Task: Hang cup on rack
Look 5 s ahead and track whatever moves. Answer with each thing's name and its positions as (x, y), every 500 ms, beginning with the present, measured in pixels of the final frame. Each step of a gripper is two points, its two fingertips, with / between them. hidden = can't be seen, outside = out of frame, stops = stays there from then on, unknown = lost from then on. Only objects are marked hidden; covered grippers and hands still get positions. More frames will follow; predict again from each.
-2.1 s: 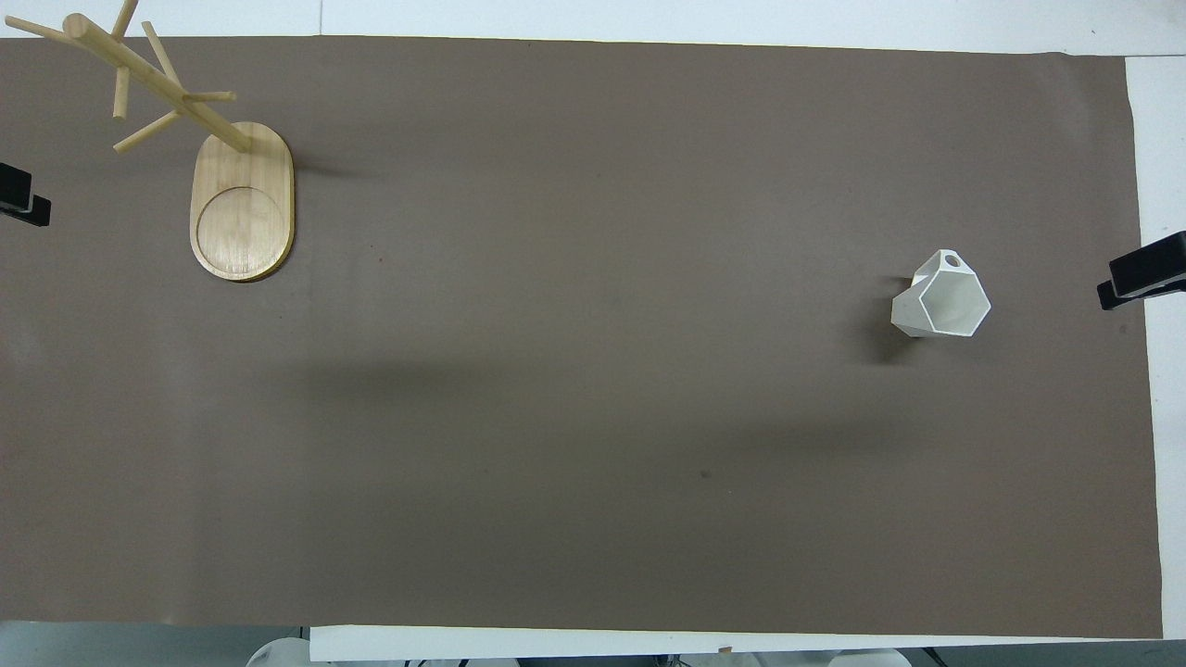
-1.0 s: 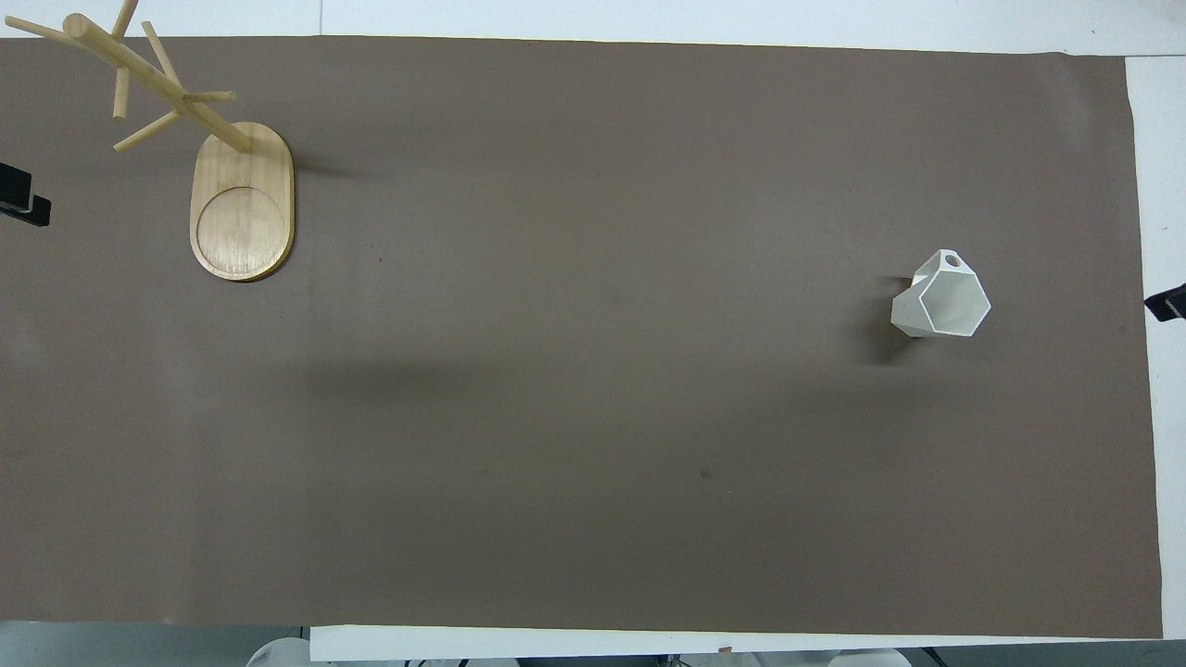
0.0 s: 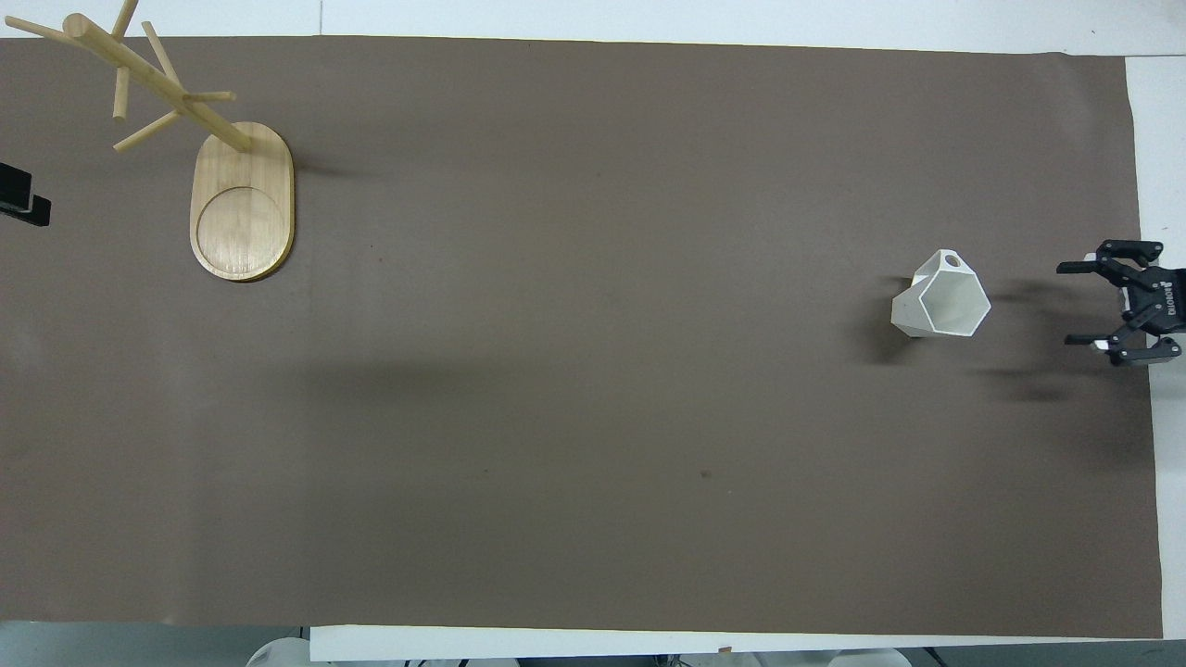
white faceted cup: (941, 296) (941, 296) (941, 296) (941, 296) (941, 296) (939, 296) (930, 287) (871, 255) (647, 193) (510, 215) (487, 221)
robot's left gripper: (35, 213)/outside (35, 213)/outside (35, 213)/outside (35, 213)/outside (35, 213)/outside (35, 213)/outside (35, 213)/outside (35, 213)/outside (48, 224)/outside (316, 244)/(220, 267) (430, 252)/(344, 282)
robot's right gripper: (1058, 269)/(1066, 335) (993, 284)/(1002, 349) (967, 274)/(974, 340) (947, 272)/(953, 337) (931, 275)/(937, 340) (918, 281)/(925, 345) (902, 274)/(908, 334) (853, 243)/(860, 298) (613, 178)/(609, 236) (481, 211)/(469, 270) (481, 207)/(467, 265)

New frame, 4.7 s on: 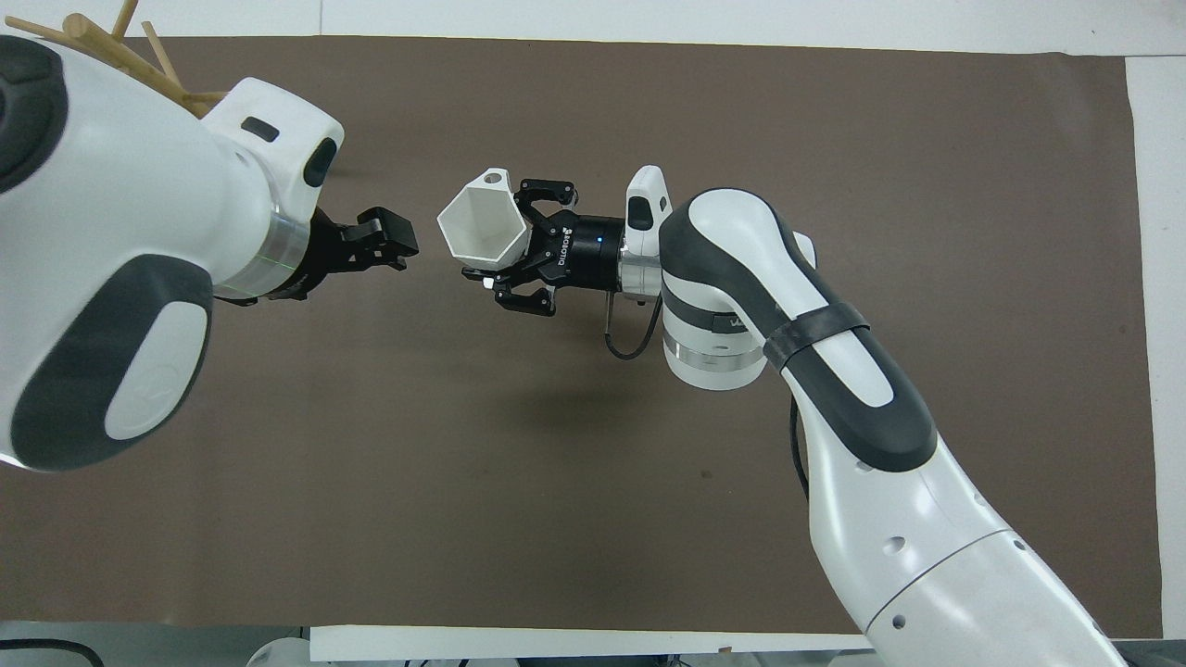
white faceted cup: (486, 222) (488, 220) (488, 221) (487, 223) (485, 218) (464, 182) (382, 146) (347, 158) (307, 151) (271, 136) (244, 125)
robot's left gripper: (391, 258)/(301, 286) (447, 236)/(366, 267) (457, 228)/(392, 257) (447, 240)/(445, 241) (450, 237)/(447, 238) (425, 198)/(422, 199) (346, 178)/(344, 180) (326, 197)/(325, 199) (279, 182)/(278, 183) (249, 166)/(249, 167) (221, 165)/(221, 167)
robot's right gripper: (479, 210)/(465, 268) (481, 207)/(466, 265) (484, 205)/(469, 263) (478, 211)/(463, 269) (493, 197)/(474, 268) (645, 162)/(637, 234) (873, 178)/(870, 248) (981, 165)/(947, 231) (1127, 220)/(1043, 269) outside/(1080, 302) outside/(1086, 308)

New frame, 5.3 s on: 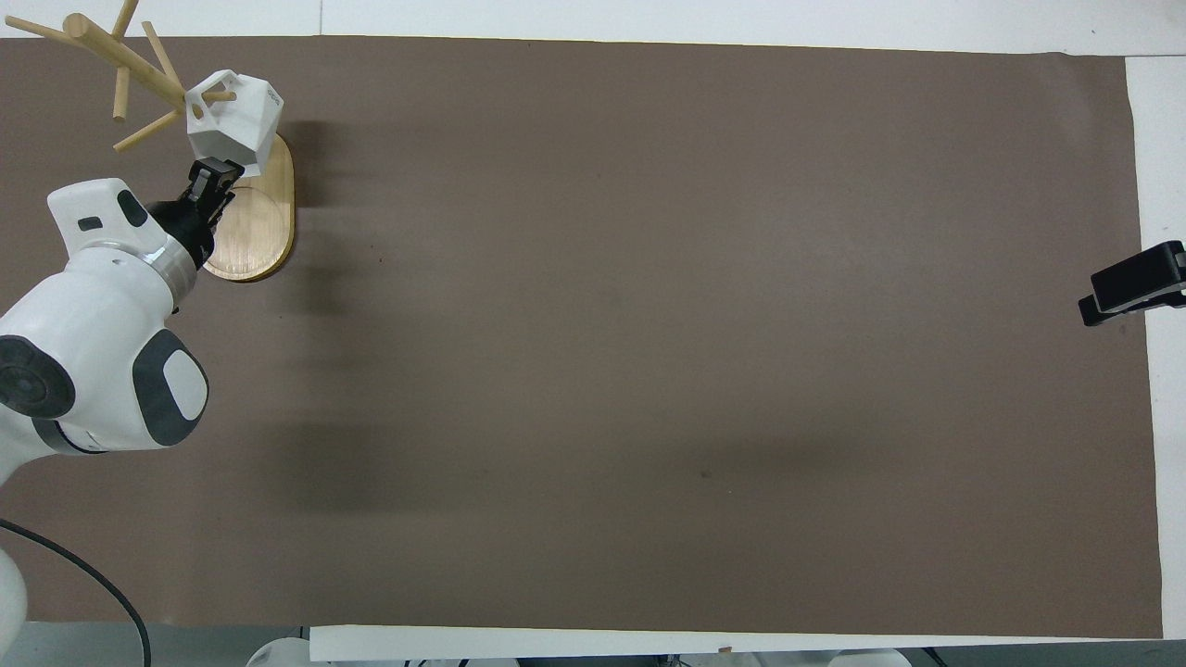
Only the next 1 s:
robot's left gripper: (230, 166)/(223, 188) (189, 177)/(162, 239) (77, 217)/(9, 272)

